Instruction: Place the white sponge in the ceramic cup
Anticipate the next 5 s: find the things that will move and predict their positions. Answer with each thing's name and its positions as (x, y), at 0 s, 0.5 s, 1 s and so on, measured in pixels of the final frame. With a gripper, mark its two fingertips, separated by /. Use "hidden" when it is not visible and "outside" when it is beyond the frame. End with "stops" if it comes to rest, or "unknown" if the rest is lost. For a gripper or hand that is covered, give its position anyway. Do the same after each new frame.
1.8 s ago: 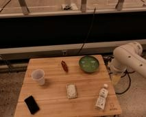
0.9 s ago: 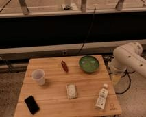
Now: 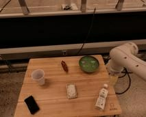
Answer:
robot's right gripper: (111, 85)/(106, 68) (105, 85)/(99, 69) (99, 87)/(91, 71) (95, 88)/(85, 74) (93, 89)/(82, 76) (91, 89)/(79, 77) (89, 89)/(76, 79) (88, 88)/(73, 80) (86, 89)/(71, 83) (85, 90)/(69, 86) (84, 91)/(68, 88)

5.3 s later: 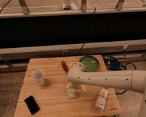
robot's right gripper: (84, 92)/(68, 90) (83, 94)/(67, 93) (82, 96)/(67, 94) (82, 97)/(66, 95) (82, 97)/(66, 96) (81, 98)/(65, 96) (81, 98)/(65, 97) stops

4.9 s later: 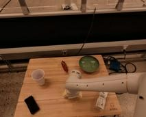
robot's right gripper: (80, 98)/(64, 97) (80, 98)/(64, 97) (79, 98)/(64, 97) (79, 98)/(63, 97) (79, 98)/(63, 97) (79, 98)/(63, 97) (78, 98)/(63, 97) (77, 97)/(64, 97) (77, 97)/(64, 97) (72, 97)/(69, 97) (71, 96)/(70, 96)

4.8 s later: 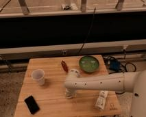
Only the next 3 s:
white sponge: (70, 92) (70, 90) (71, 86) (70, 81) (66, 77) (61, 74) (55, 72)
robot's right gripper: (71, 97)/(70, 97) (71, 95)/(70, 95) (72, 92)/(71, 92) (71, 87)/(70, 87) (69, 83)/(68, 83) (64, 80)/(63, 80) (58, 78)/(57, 78)

